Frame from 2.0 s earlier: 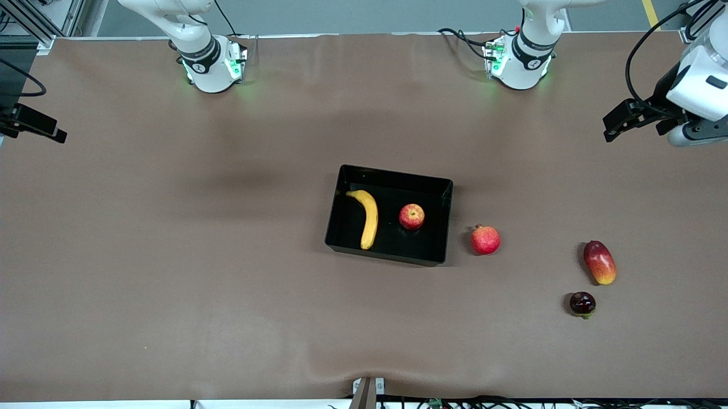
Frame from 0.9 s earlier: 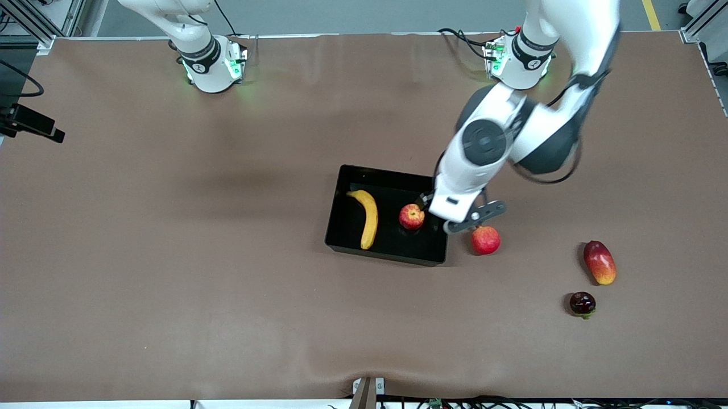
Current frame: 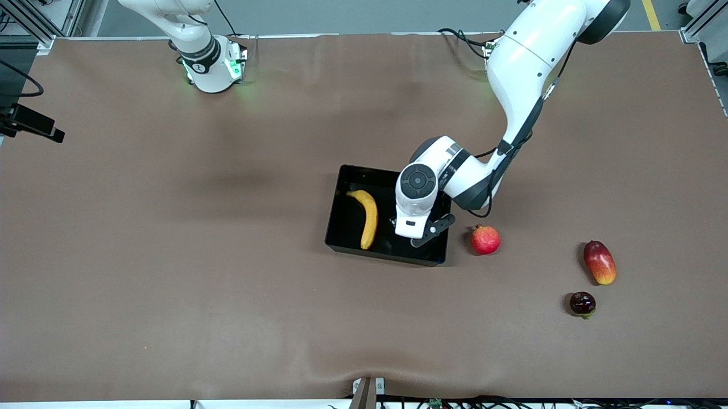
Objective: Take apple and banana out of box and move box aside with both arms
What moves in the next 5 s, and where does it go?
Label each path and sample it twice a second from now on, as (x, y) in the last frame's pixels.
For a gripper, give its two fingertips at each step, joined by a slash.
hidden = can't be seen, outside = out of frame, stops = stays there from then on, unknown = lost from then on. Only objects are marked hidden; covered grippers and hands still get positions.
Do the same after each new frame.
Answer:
red apple: hidden (435, 223) (490, 229) (543, 240) (540, 250) (537, 261) stops
robot's left gripper: (400, 225)/(423, 209) (404, 227)/(424, 213) (487, 231)/(513, 217) (547, 250)/(571, 238) (537, 265)/(558, 254) (531, 270)/(553, 259) (496, 264)/(527, 255) (406, 227)/(439, 220) (368, 228)/(399, 223) (350, 227)/(379, 222) (354, 229)/(369, 227)
robot's right gripper: (19, 133)/(63, 138) (22, 130)/(65, 135) (23, 130)/(66, 135) (24, 131)/(67, 136) (34, 139)/(75, 144) (66, 160)/(105, 164) (74, 160)/(113, 163) (76, 161)/(115, 163) (78, 161)/(116, 163) (81, 164)/(120, 166) (95, 175)/(131, 178)

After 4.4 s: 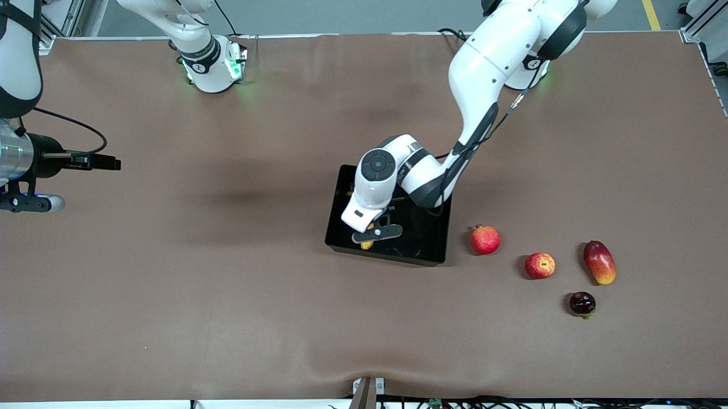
yellow banana: (367, 216) (361, 217) (359, 231) (442, 225) (524, 220) (537, 220) (539, 220) (548, 219) stops
robot's left gripper: (352, 228)/(381, 223) (352, 227)/(373, 224) (359, 236)/(372, 234) (429, 235)/(444, 231) (530, 228)/(545, 223) (547, 226)/(559, 220) (542, 227)/(552, 222) (557, 226)/(569, 223) (555, 224)/(567, 222) (551, 229)/(569, 227) (587, 229)/(625, 223)
robot's right gripper: (80, 163)/(119, 165) (90, 172)/(127, 174) (97, 183)/(134, 186) (126, 189)/(162, 189) (175, 196)/(210, 191) (230, 221)/(261, 214) (273, 225)/(304, 213) (307, 236)/(336, 223) (314, 238)/(343, 227) (318, 236)/(346, 225) (324, 232)/(342, 225)

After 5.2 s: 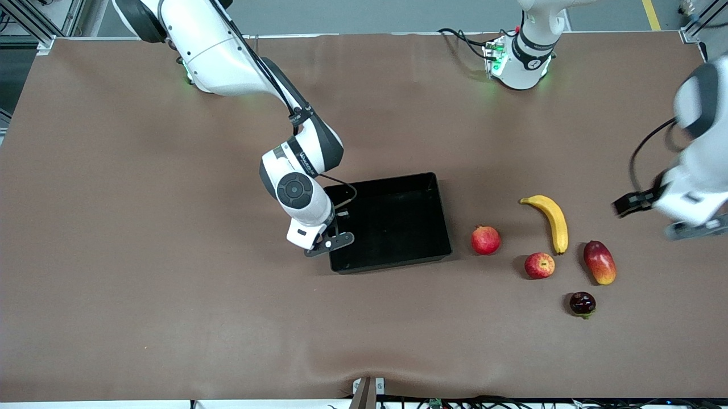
black rectangular box: (386, 223) (387, 210) (348, 236) (254, 251) (185, 243) (145, 241) (148, 247) stops
robot's left gripper: (623, 214)/(667, 205) (656, 180)/(708, 169) (642, 139)/(696, 130) (624, 121)/(674, 114) (614, 123)/(663, 116) stops
robot's right gripper: (329, 230)/(336, 227) (332, 228)/(333, 228) (291, 246)/(293, 245) (192, 245)/(194, 245) (121, 235)/(123, 235) (95, 238)/(97, 238) (103, 239)/(108, 239) (83, 249)/(108, 249) (86, 238)/(118, 238) (64, 198)/(101, 201) (51, 155)/(93, 158)

